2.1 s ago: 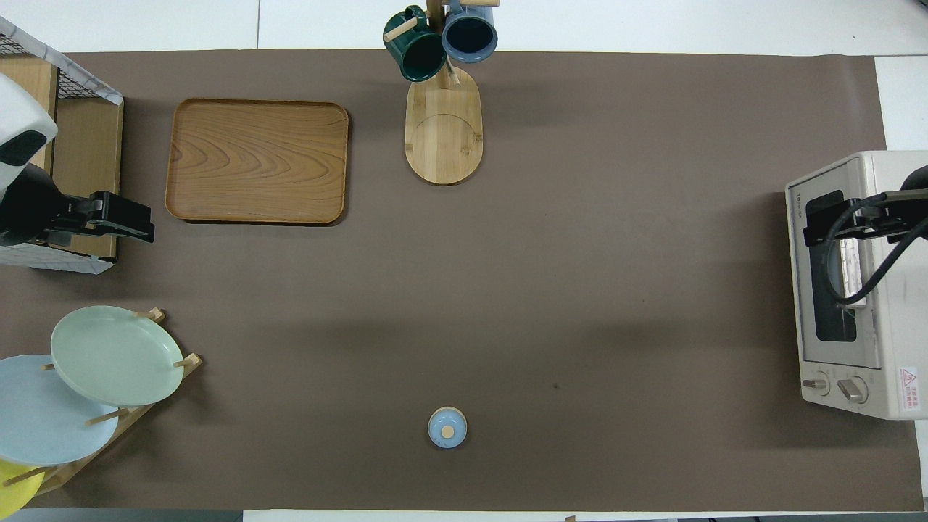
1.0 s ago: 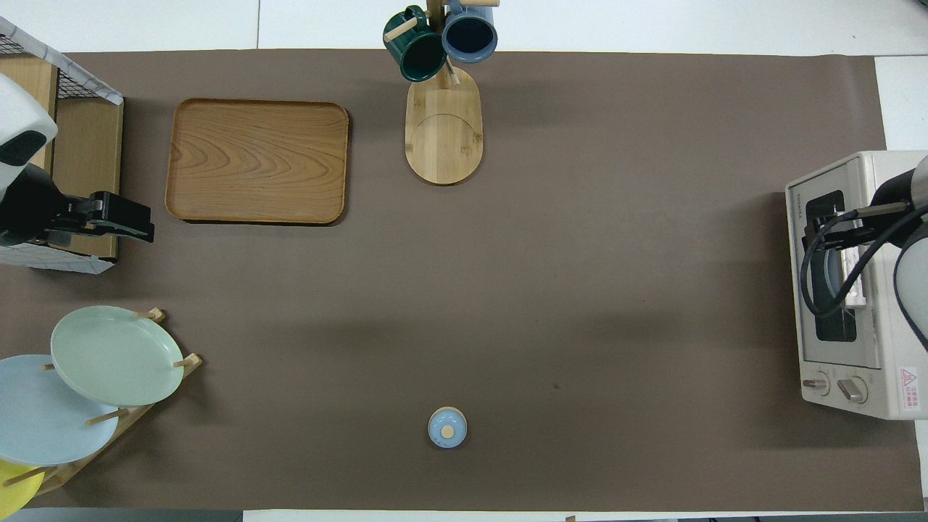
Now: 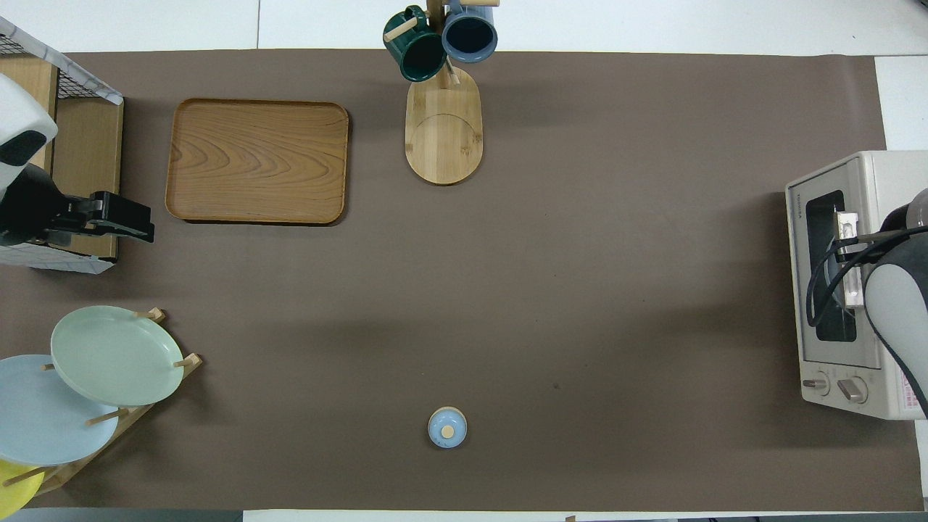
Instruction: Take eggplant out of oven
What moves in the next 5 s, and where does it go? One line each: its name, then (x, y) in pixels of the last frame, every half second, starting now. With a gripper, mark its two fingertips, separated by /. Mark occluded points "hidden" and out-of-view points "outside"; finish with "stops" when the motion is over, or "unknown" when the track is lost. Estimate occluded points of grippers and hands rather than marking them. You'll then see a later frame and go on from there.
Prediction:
toaster oven door: (832, 267) (832, 267) (824, 267) (796, 268) (762, 271) (753, 272) stops
light blue plate: hidden hidden hidden (850, 261) hidden hidden hidden (826, 264) (826, 264) hidden (822, 264)
robot's right gripper: (852, 259)/(851, 259) (848, 268)/(848, 268) (838, 268)/(838, 268) (774, 268)/(774, 268) (701, 269)/(701, 269) (696, 270)/(695, 270) (695, 270)/(694, 270) (684, 272)/(684, 272) (679, 260)/(665, 261) (784, 268)/(736, 264) (778, 277)/(738, 274)

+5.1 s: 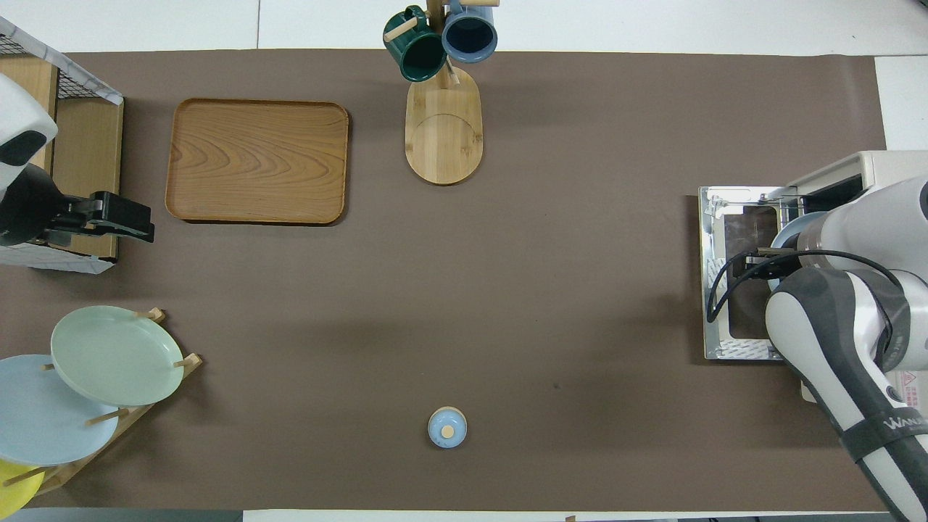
light blue plate: (822, 264) (821, 264) (802, 254) (750, 233) (625, 254) (488, 295) (452, 300) (444, 303) stops
dark purple eggplant: hidden hidden hidden hidden (631, 246) (500, 292) (468, 300) (438, 304) stops
robot's left gripper: (145, 230)/(65, 235) (145, 230)/(65, 235) (145, 230)/(65, 235) (145, 230)/(65, 235) (145, 230)/(65, 235) (145, 230)/(65, 235) (144, 230)/(65, 235) (139, 231)/(59, 235) (147, 230)/(67, 235) (324, 248)/(257, 257) (425, 277)/(369, 283)
robot's right gripper: (781, 277)/(741, 275) (777, 277)/(744, 276) (766, 274)/(763, 274) (700, 252)/(699, 252) (527, 274)/(525, 275) (407, 306)/(406, 306) (396, 311)/(394, 311) (403, 294)/(388, 295) (553, 225)/(552, 225) (666, 249)/(665, 249) (678, 268)/(678, 268)

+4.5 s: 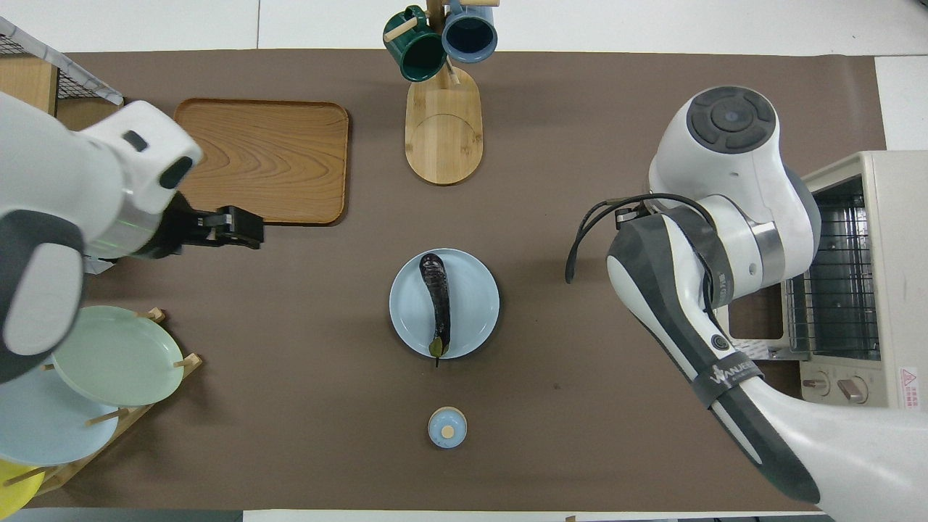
toaster oven door: (751, 273) (751, 273) (751, 273) (758, 271) (786, 268) (823, 267) (832, 267) stops
dark purple eggplant: (438, 304) (438, 304) (438, 304) (438, 304) (417, 282) (330, 208) (255, 161) stops
robot's left gripper: (333, 250)/(267, 259) (428, 278)/(373, 284) (457, 292)/(405, 296) (464, 302)/(421, 305) (445, 292)/(430, 293) (320, 195)/(304, 197) (264, 156)/(250, 158) (266, 156)/(252, 157) (260, 145)/(213, 149) (182, 149)/(116, 157) (132, 205)/(52, 214)
robot's right gripper: (667, 251)/(667, 251) (680, 268)/(679, 268) (689, 271)/(688, 271) (697, 270)/(696, 270) (757, 262)/(756, 262) (837, 259)/(837, 259) (858, 263)/(857, 263) (862, 250)/(855, 251) (884, 238)/(814, 247) (907, 227)/(830, 235) (917, 225)/(841, 230)

